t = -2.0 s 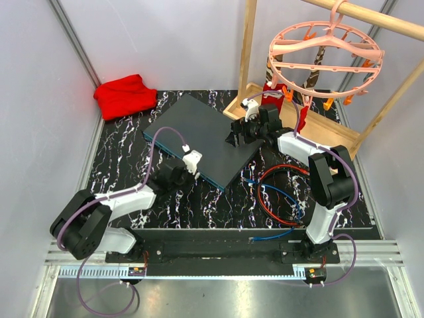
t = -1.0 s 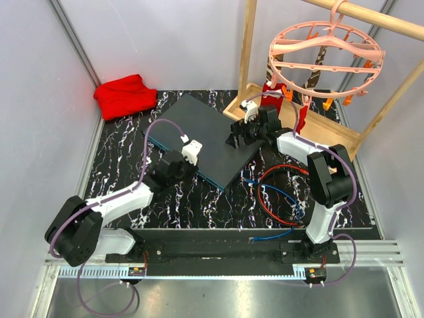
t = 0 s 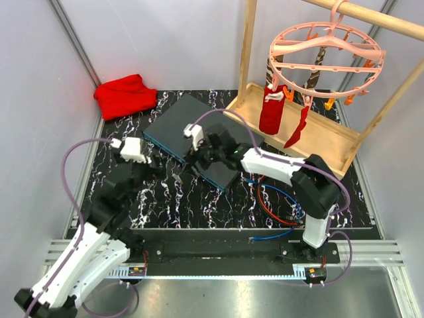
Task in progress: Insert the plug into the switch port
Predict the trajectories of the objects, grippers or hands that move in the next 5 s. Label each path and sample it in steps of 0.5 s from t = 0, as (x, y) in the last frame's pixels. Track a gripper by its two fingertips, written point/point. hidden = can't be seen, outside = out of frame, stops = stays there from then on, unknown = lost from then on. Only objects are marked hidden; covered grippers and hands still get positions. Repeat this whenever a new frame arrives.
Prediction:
small silver plug module: (177, 178) (177, 178) hidden hidden (197, 176) (206, 176) stops
robot's left gripper: (141, 155)/(165, 157) (127, 160)/(153, 162) (128, 160)/(153, 162) (133, 158)/(158, 164) (164, 156)/(181, 177) (194, 158)/(199, 180) (204, 166)/(205, 178) (205, 170)/(205, 180) (206, 170)/(207, 180) (207, 172)/(208, 182) (207, 175)/(207, 184)
robot's right gripper: (184, 171)/(192, 158) (177, 182)/(181, 176) (176, 184)/(180, 179) (188, 186)/(188, 186) (206, 174)/(206, 174) (213, 179)/(213, 179) (212, 177)/(212, 177) (214, 178)/(214, 178) (216, 178)/(216, 178) (212, 174)/(212, 174) (212, 177)/(212, 177)

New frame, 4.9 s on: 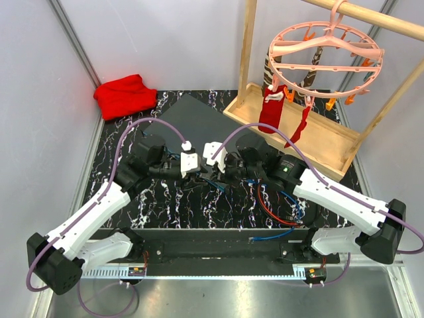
small silver plug module: (205, 177) (206, 178) (207, 178) (205, 169) (205, 162) (210, 162) (212, 161) (213, 161) (213, 161) (213, 162) (209, 168)
robot's left gripper: (207, 173)/(208, 183) (207, 177)/(207, 183) (206, 179)/(206, 181) (203, 174)/(204, 175) (206, 164)/(207, 165) (205, 162)/(211, 169) (201, 155)/(209, 165) (205, 159)/(212, 168) (209, 161)/(214, 169) (211, 165)/(213, 168) (210, 168)/(210, 168)
robot's right gripper: (211, 176)/(211, 176) (212, 178)/(212, 178) (213, 180)/(214, 175) (208, 165)/(220, 160) (208, 157)/(215, 159) (212, 154)/(212, 154) (214, 154)/(214, 154) (214, 155)/(214, 155) (214, 156)/(214, 156) (214, 156)/(214, 156) (213, 155)/(217, 158)

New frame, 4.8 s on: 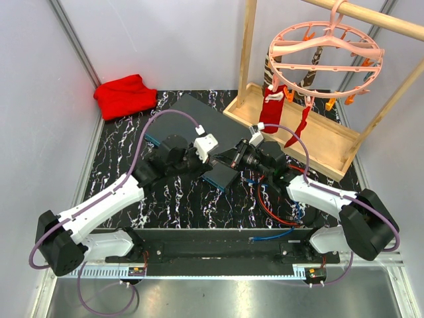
small silver plug module: (213, 162) (205, 174) hidden (197, 177) (197, 177) (197, 177) (197, 177) (197, 177) hidden hidden hidden
robot's left gripper: (211, 166)/(211, 166) (202, 179)/(202, 179) (189, 183)/(189, 183) (193, 184)/(193, 184) (195, 183)/(195, 183) (195, 183)/(195, 183) (195, 183)/(196, 183) (195, 182)/(195, 182) (197, 181)/(197, 181) (197, 180)/(197, 180) (196, 176)/(201, 179)
robot's right gripper: (214, 156)/(214, 156) (218, 149)/(230, 154) (229, 142)/(246, 144) (233, 143)/(250, 144) (234, 143)/(251, 143) (234, 145)/(251, 145) (233, 147)/(250, 147) stops

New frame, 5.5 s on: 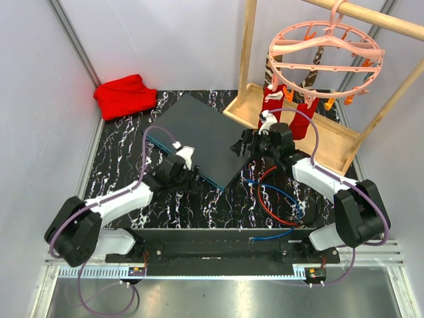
robot's left gripper: (183, 180)/(198, 184) (171, 186)/(190, 185) (173, 182)/(192, 181) (180, 179)/(198, 177) (178, 180)/(196, 177) (180, 178)/(198, 174) (176, 181)/(194, 176) (178, 179)/(196, 175) (178, 180)/(196, 174) stops
robot's right gripper: (232, 148)/(248, 147) (232, 148)/(248, 147) (232, 147)/(249, 146) (232, 139)/(249, 136) (232, 137)/(249, 134) stops

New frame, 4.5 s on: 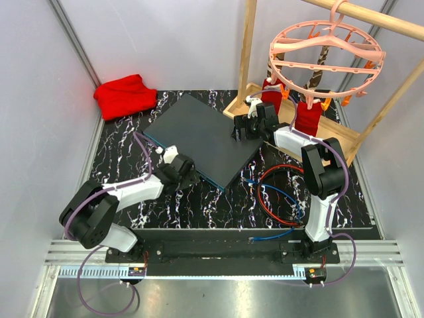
robot's left gripper: (177, 184)/(195, 178) (179, 183)/(197, 177) (180, 181)/(196, 174) (182, 181)/(194, 173) (194, 182)/(194, 182) (198, 177)/(198, 177) (199, 176)/(199, 176) (182, 182)/(193, 175) (145, 161)/(166, 158) (133, 156)/(158, 158) (132, 156)/(158, 158)
robot's right gripper: (233, 136)/(250, 132) (233, 136)/(250, 132) (233, 136)/(250, 132) (233, 136)/(249, 133) (233, 136)/(249, 133) (231, 136)/(247, 132) (227, 137)/(242, 134) (232, 144)/(247, 143) (241, 173)/(257, 170) (249, 186)/(260, 179) (244, 186)/(250, 179)

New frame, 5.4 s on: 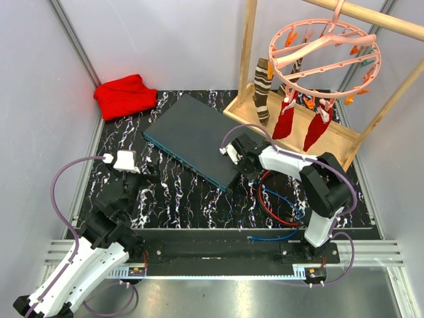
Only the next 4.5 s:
blue network cable: (278, 212) (266, 190) (258, 165) (239, 168) (231, 178) (226, 188) (222, 195) stops
red network cable: (278, 192) (290, 197) (292, 200) stops
black cable: (291, 197) (302, 201) (305, 204) stops
robot's left gripper: (132, 156)/(158, 158) (134, 156)/(159, 159) (136, 157)/(161, 160) (136, 157)/(161, 160) (135, 157)/(160, 160) (133, 158)/(158, 160) (146, 169)/(169, 167) (165, 187)/(183, 174) (176, 189)/(190, 173) (180, 184)/(185, 177)
robot's right gripper: (251, 177)/(251, 177) (253, 134)/(253, 134) (242, 108)/(242, 108) (218, 109)/(218, 109) (193, 125)/(193, 125) (184, 168)/(194, 157) (224, 176)/(238, 167) (237, 181)/(253, 175) (239, 179)/(254, 176) (236, 172)/(250, 175)

